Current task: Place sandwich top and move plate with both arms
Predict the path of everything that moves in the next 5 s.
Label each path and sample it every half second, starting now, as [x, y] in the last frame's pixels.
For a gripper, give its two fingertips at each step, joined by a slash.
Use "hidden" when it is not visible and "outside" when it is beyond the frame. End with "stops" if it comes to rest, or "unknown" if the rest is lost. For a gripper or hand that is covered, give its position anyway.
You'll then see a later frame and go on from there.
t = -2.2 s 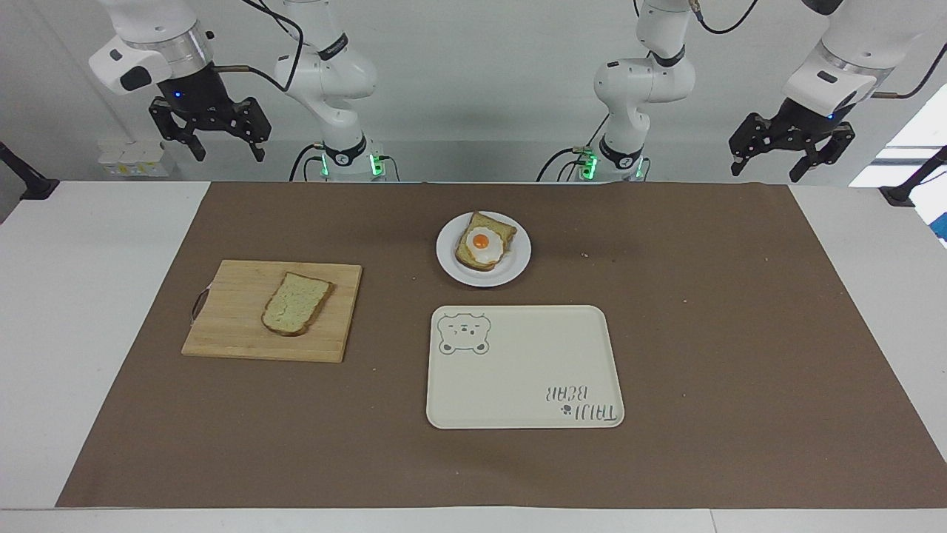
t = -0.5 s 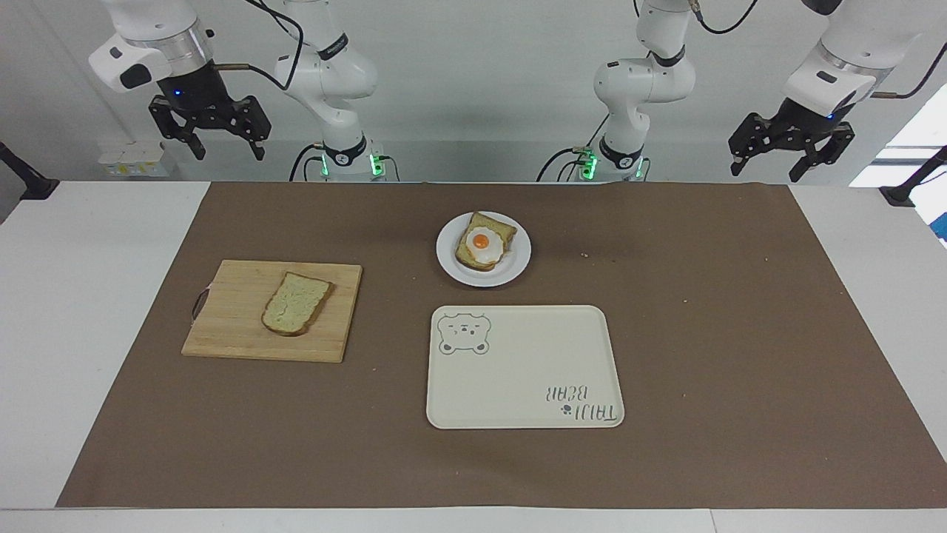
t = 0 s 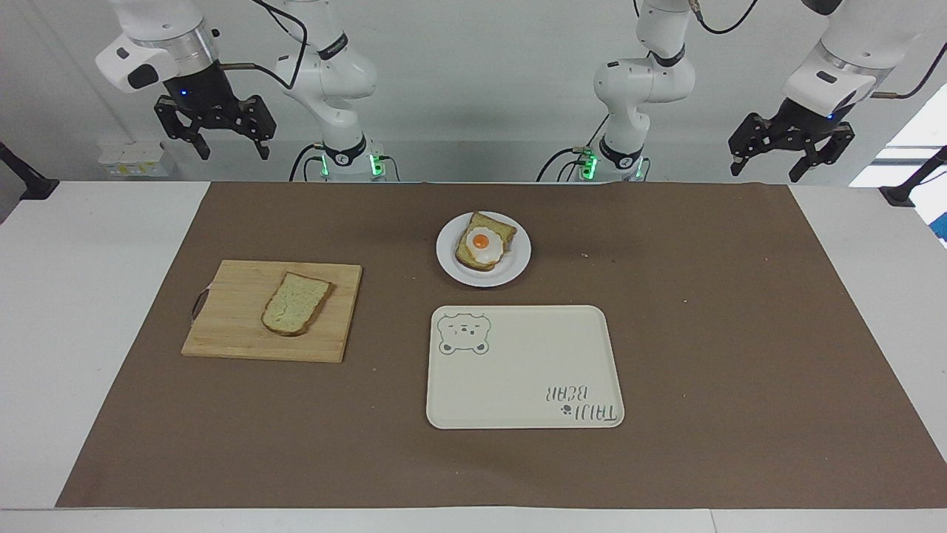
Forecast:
robot's right gripper: [208, 155]/[264, 155] [211, 155]/[266, 155] [209, 155]/[264, 155] [209, 155]/[264, 155] [204, 160]/[260, 161] [212, 200]/[266, 200] [230, 246]/[280, 246] [241, 298]/[286, 296] [252, 304]/[291, 305] [251, 305]/[290, 306] [266, 308]/[283, 308]

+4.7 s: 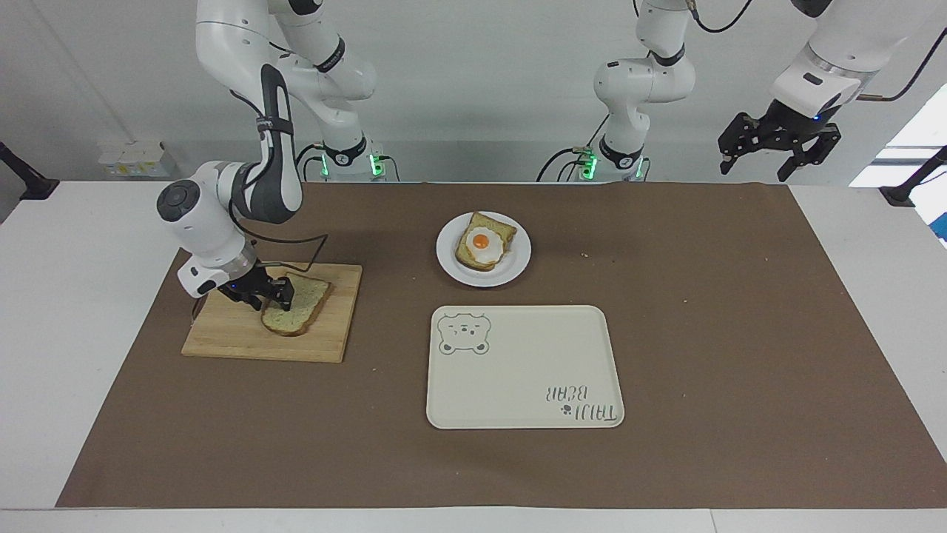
plain bread slice: [297, 303] [297, 303] [298, 303] [299, 292] [307, 264] [343, 257] [404, 253] [470, 245] [490, 237] [496, 242] [492, 246]
robot's right gripper: [258, 307]/[287, 307] [269, 309]/[275, 308] [270, 309]/[274, 309] [269, 292]/[273, 292] [277, 264]/[281, 264] [314, 259]/[318, 258] [380, 255]/[383, 254] [448, 246]/[451, 244] [470, 237]/[473, 236] [475, 246]/[478, 244] [470, 253]/[473, 251]

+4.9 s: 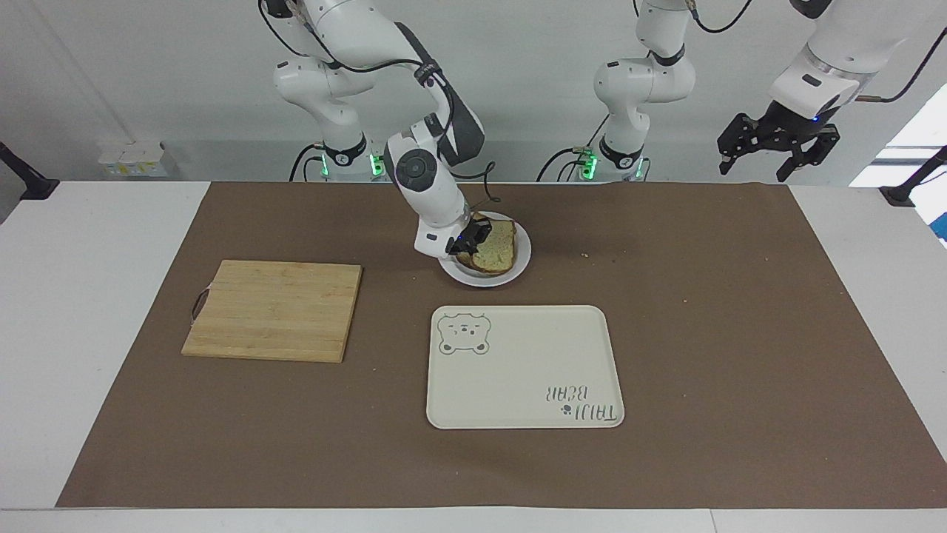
robot's left gripper: [726, 170]/[780, 176] [726, 170]/[780, 176] [726, 170]/[780, 176] [723, 172]/[775, 179] [706, 193]/[756, 201] [660, 209]/[701, 223] [607, 223]/[638, 242] [579, 233]/[608, 251] [555, 237]/[574, 254] [539, 253]/[549, 263] [529, 255]/[533, 260]
robot's right gripper: [470, 252]/[473, 251] [460, 258]/[474, 251] [432, 274]/[468, 256] [395, 272]/[435, 257] [360, 249]/[407, 238] [319, 213]/[370, 207] [276, 204]/[331, 201] [223, 168]/[278, 169] [195, 163]/[246, 167] [203, 181]/[253, 185] [198, 180]/[250, 184]

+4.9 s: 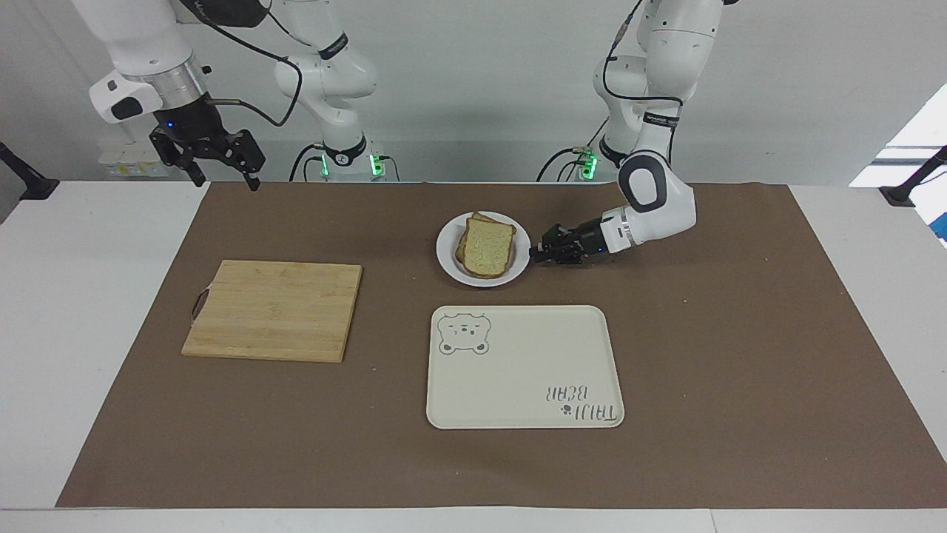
plain bread slice: [487, 249] [485, 247] [485, 247] [485, 247] [484, 247] [488, 250] [509, 262] [530, 288] [543, 333] [541, 356] [533, 352]
white round plate: [484, 249] [481, 249] [481, 249] [480, 249] [479, 249] [484, 251] [503, 263] [524, 289] [536, 333] [535, 356] [527, 352]
toast with fried egg: [485, 243] [483, 243] [482, 243] [482, 243] [481, 243] [485, 245] [504, 257] [524, 281] [536, 325] [536, 347] [529, 344]
robot's left gripper: [530, 255]/[536, 261] [523, 253]/[527, 258] [517, 253]/[522, 258] [514, 254]/[517, 257] [515, 255]/[516, 255] [517, 256]/[518, 256] [542, 267]/[543, 268] [566, 291]/[566, 293] [586, 338]/[586, 338] [581, 355]/[582, 356] [571, 352]/[572, 353]
robot's right gripper: [202, 182]/[253, 186] [192, 163]/[246, 168] [196, 160]/[250, 165] [197, 160]/[251, 164] [197, 160]/[251, 164] [192, 160]/[246, 164] [190, 160]/[243, 164] [185, 159]/[237, 164] [189, 160]/[242, 165] [191, 160]/[245, 165] [200, 163]/[256, 162]

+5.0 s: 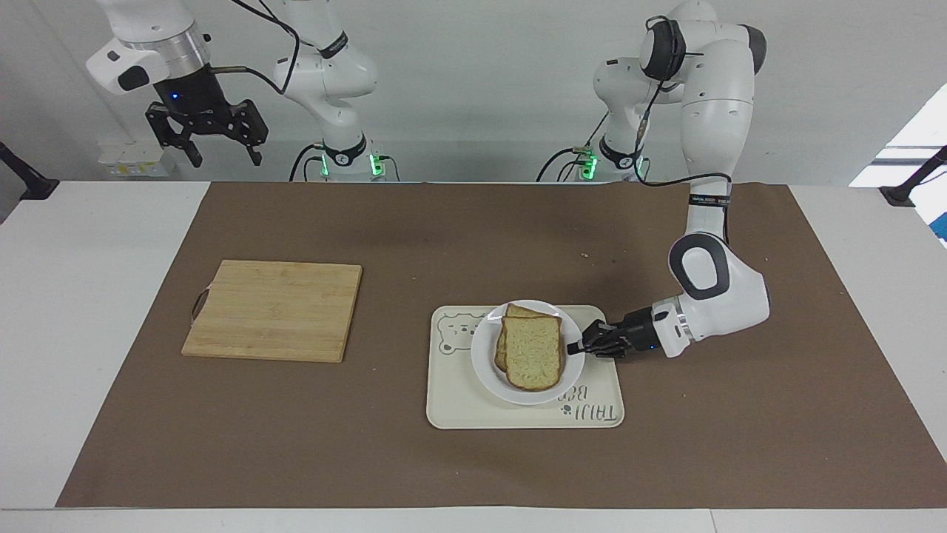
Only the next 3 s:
robot's left gripper: [571, 352]/[571, 353] [560, 352]/[561, 352] [577, 350]/[588, 354] [647, 323]/[677, 333] [745, 250]/[799, 258] [780, 168]/[835, 175] [768, 151]/[823, 158]

